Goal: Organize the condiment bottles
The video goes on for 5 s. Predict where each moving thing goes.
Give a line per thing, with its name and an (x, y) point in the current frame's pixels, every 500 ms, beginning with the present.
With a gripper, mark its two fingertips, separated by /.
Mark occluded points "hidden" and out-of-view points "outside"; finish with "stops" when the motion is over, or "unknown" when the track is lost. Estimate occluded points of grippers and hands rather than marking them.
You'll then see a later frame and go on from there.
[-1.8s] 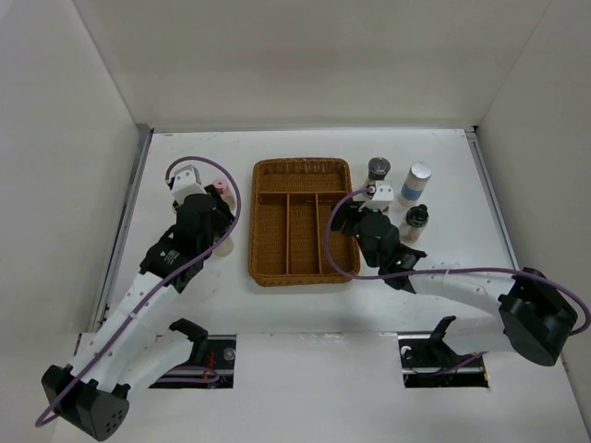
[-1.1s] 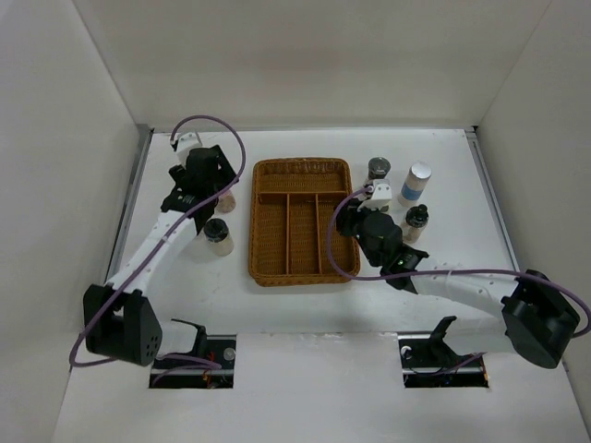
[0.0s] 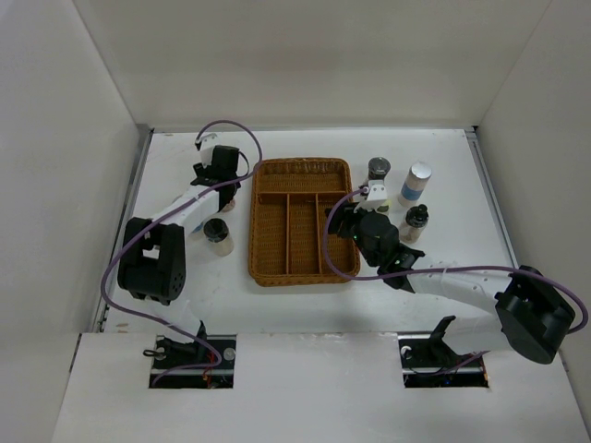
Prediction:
pink-capped small bottle: (224, 195) hidden hidden hidden (273, 175) stops
robot's left gripper: (212, 188)/(226, 182) (224, 152)/(240, 146) (263, 163)/(279, 160) (260, 169)/(282, 165) (250, 158)/(280, 149) (270, 214)/(278, 212) (300, 239)/(307, 240) (302, 241)/(309, 242) (302, 240)/(310, 241) (302, 240)/(310, 241) (270, 222)/(285, 222)
robot's right gripper: (326, 209)/(342, 207) (326, 209)/(342, 208) (325, 209)/(342, 207) (323, 208)/(347, 206) (333, 206)/(343, 205) (360, 199)/(379, 201) (367, 196)/(391, 201) (369, 188)/(391, 194) (376, 191)/(398, 197) (374, 193)/(391, 197) (341, 151)/(358, 154)

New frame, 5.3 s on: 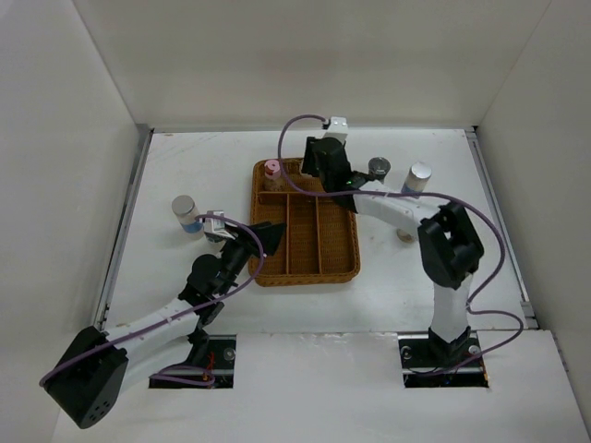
grey-topped grinder: (376, 177) (376, 177) (376, 177) (376, 177) (376, 177) (371, 167) (346, 167) (326, 172) stops
robot's left gripper: (269, 221)/(284, 223) (270, 223)/(285, 224) (276, 230)/(292, 231) (285, 238)/(301, 239) (285, 239)/(302, 240) (285, 239)/(302, 241) (286, 239)/(303, 241) (286, 240)/(303, 241) (286, 236)/(304, 238) (296, 217)/(306, 218) (198, 208)/(220, 197)
robot's right gripper: (307, 157)/(323, 157) (296, 176)/(313, 175) (310, 160)/(335, 162) (364, 156)/(394, 164) (367, 165)/(392, 169) (368, 158)/(390, 161) (329, 140)/(352, 142) (319, 161)/(341, 161) (321, 165)/(349, 166) (359, 173)/(364, 174) (338, 201)/(345, 201)

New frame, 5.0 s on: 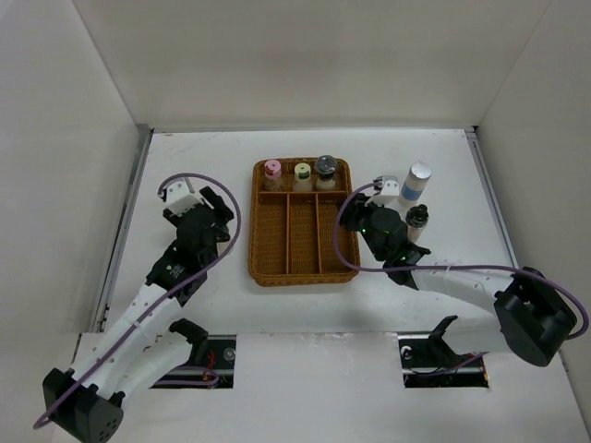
blue-label silver-lid shaker: hidden hidden hidden hidden (260, 188) (270, 202) stops
robot's left gripper: (197, 208)/(220, 197) (172, 212)/(197, 197) (173, 213)/(193, 199) (172, 196)/(192, 183) (236, 174)/(260, 168) (254, 193)/(276, 190) (258, 192)/(288, 189) (232, 181)/(263, 176) (193, 231)/(223, 219) (200, 235)/(227, 226) (203, 233)/(225, 226)

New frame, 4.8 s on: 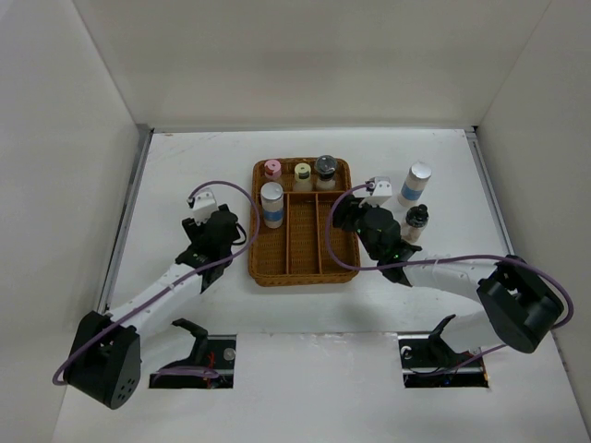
robot's left gripper: (203, 232)/(224, 224) (204, 237)/(228, 231) (263, 232)/(288, 234) (288, 203)/(312, 204) (294, 197)/(316, 199) (293, 195)/(323, 197) (296, 186)/(326, 187) (285, 241)/(292, 242) (235, 238)/(244, 236) (239, 244)/(252, 240) (234, 244)/(248, 239)
robot's right gripper: (332, 203)/(348, 203) (332, 203)/(348, 203) (333, 203)/(349, 202) (346, 196)/(361, 197) (350, 196)/(366, 198) (351, 195)/(370, 198) (355, 194)/(368, 196) (385, 194)/(406, 202) (406, 213)/(434, 226) (408, 213)/(429, 222) (360, 188)/(383, 191)

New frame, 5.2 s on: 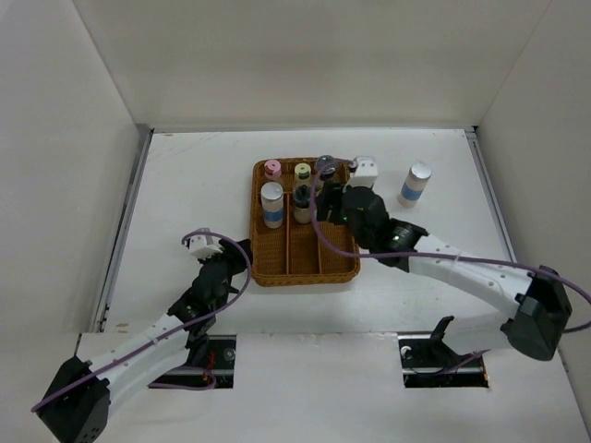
black-capped beige spice jar: hidden hidden (302, 235) (303, 245) stops
blue-label silver-lid shaker: (415, 185) (415, 185) (415, 185) (415, 185) (415, 185) (415, 185) (415, 185) (414, 185) (379, 186) (339, 192) (331, 203)
robot's right gripper: (317, 197)/(341, 196) (294, 221)/(316, 216) (291, 224)/(314, 221) (298, 238)/(320, 235) (297, 234)/(325, 229) (403, 167)/(432, 182) (408, 170)/(437, 180) (410, 170)/(430, 176) (358, 173)/(381, 173) (331, 180)/(352, 179) (320, 192)/(346, 188)

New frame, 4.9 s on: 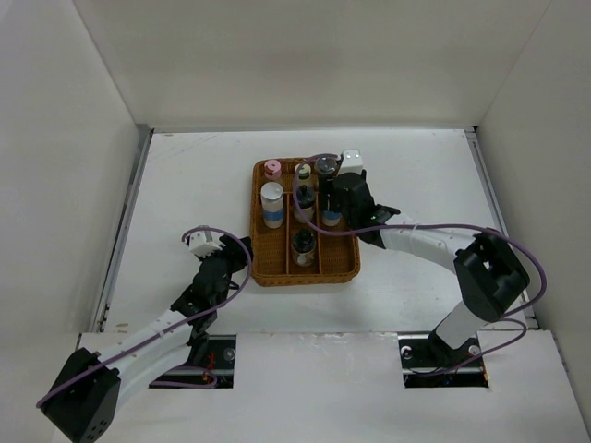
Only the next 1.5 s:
robot's left gripper: (232, 243)/(247, 237) (226, 244)/(248, 235) (217, 240)/(246, 227) (203, 238)/(234, 220)
robot's right gripper: (321, 192)/(345, 189) (335, 180)/(367, 181) (369, 199)/(399, 207) (354, 198)/(383, 205)

